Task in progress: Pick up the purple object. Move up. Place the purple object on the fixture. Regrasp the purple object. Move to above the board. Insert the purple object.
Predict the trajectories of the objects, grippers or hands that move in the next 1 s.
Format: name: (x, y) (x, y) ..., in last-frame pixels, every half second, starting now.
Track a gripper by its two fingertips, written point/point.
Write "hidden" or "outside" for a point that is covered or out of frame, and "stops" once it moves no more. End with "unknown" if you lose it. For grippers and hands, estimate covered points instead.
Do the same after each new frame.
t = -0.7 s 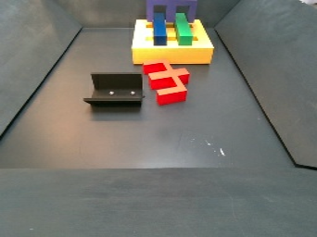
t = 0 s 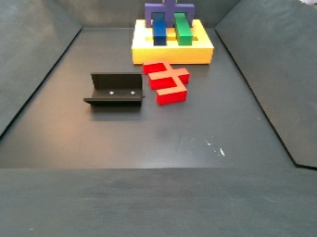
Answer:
purple three-pronged block: (169, 11) (171, 13) (170, 18)
gripper: (163, 0)/(175, 0) (165, 3)/(176, 3) (164, 8)/(176, 8)

